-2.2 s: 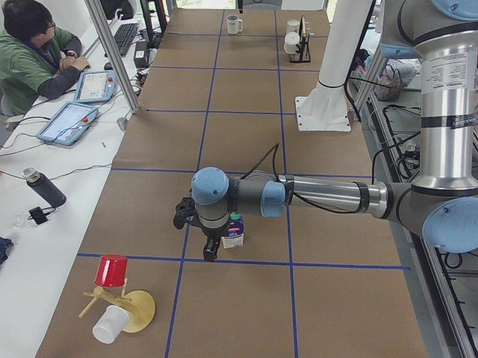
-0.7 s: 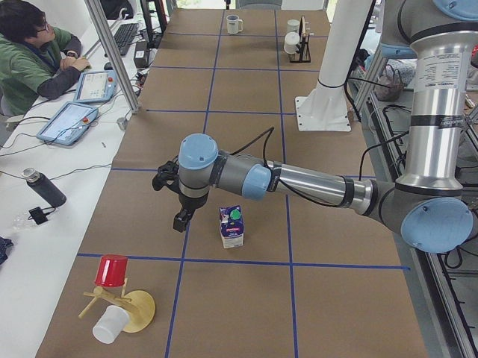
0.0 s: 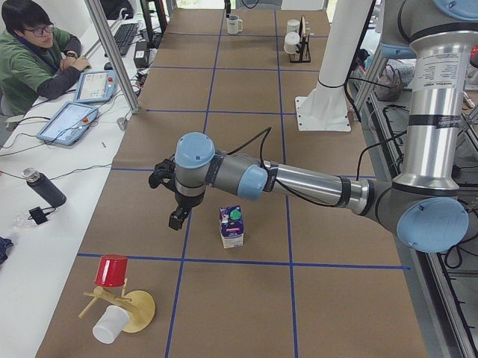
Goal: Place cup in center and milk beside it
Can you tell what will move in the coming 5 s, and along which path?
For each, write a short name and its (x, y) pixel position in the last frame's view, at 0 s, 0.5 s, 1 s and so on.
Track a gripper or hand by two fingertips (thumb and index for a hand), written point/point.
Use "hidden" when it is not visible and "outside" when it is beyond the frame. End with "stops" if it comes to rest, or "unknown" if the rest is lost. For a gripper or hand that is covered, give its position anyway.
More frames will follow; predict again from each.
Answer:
white mug: (234, 25) (234, 25) (234, 25) (233, 24) (228, 24) (216, 34) (213, 48) (223, 67) (233, 87) (240, 102) (240, 105)
robot's right gripper: (225, 21)/(224, 13) (229, 26)/(228, 20) (231, 29)/(231, 24) (231, 27)/(231, 27) (225, 24)/(225, 24) (213, 27)/(212, 26) (208, 53)/(208, 53) (219, 78)/(218, 78) (235, 97)/(235, 96) (239, 104)/(239, 104) (239, 107)/(239, 106)

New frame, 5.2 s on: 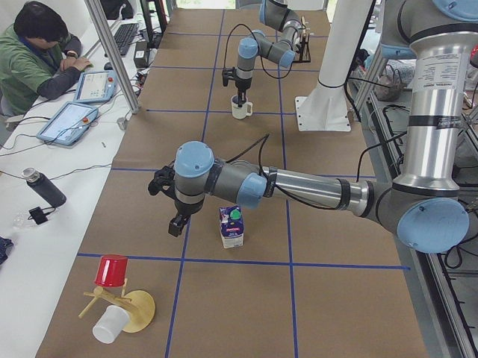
blue and white milk carton: (232, 227) (232, 227) (232, 227) (232, 227) (232, 227) (232, 227) (231, 227) (230, 226) (230, 226) (225, 213) (217, 192)
human hand on the right: (66, 61)/(61, 67) (66, 61)/(61, 67) (66, 61)/(61, 67) (66, 61)/(61, 67) (67, 60)/(63, 66) (80, 50)/(84, 51) (84, 49)/(92, 49) (84, 51)/(92, 54) (85, 54)/(93, 59) stops
robot's left gripper: (178, 232)/(194, 210) (179, 233)/(194, 210) (178, 230)/(194, 208) (195, 228)/(206, 204) (219, 234)/(224, 208) (228, 226)/(231, 202) (225, 223)/(227, 200) (222, 227)/(225, 205) (223, 229)/(227, 209) (223, 225)/(226, 212) (216, 207)/(219, 195)
robot's right gripper: (239, 108)/(239, 107) (232, 104)/(232, 97) (209, 72)/(208, 64) (198, 38)/(194, 31) (214, 18)/(211, 11) (231, 14)/(227, 7) stops

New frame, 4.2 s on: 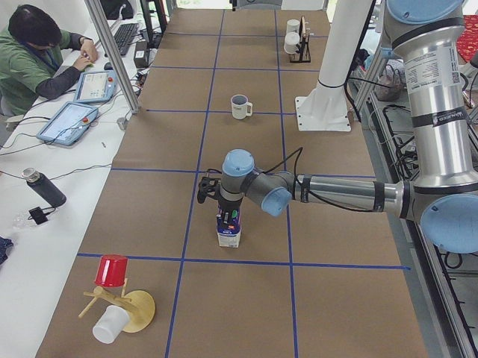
blue and white milk carton: (229, 226) (222, 205) (214, 184) (211, 160) (223, 127) (235, 119) (244, 112) stops
robot's left gripper: (223, 227)/(226, 212) (221, 222)/(225, 209) (210, 193)/(213, 181) (205, 155)/(207, 145) (221, 122)/(221, 113) (238, 112)/(238, 104) (241, 108)/(241, 100) (240, 108)/(241, 100) (240, 103)/(241, 91) (230, 101)/(233, 88) (207, 126)/(216, 114)

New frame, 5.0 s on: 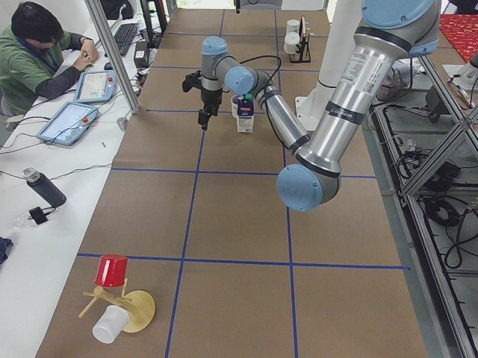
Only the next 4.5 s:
human hand on the left: (85, 57)/(93, 63) (85, 57)/(92, 64) (85, 57)/(92, 64) (84, 57)/(92, 64) (78, 52)/(85, 56) (71, 47)/(78, 46) (64, 40)/(71, 38) (57, 34)/(64, 32) (54, 33)/(60, 31) (50, 32)/(56, 30)
human hand on the right: (85, 54)/(93, 60) (77, 54)/(85, 59) (70, 53)/(76, 57) (62, 53)/(67, 55) (62, 54)/(67, 54) (64, 54)/(68, 52) (66, 53)/(70, 54) stops
robot's left gripper: (205, 129)/(215, 117) (176, 186)/(191, 169) (177, 260)/(194, 236) (199, 286)/(211, 258) (204, 283)/(215, 255) stops

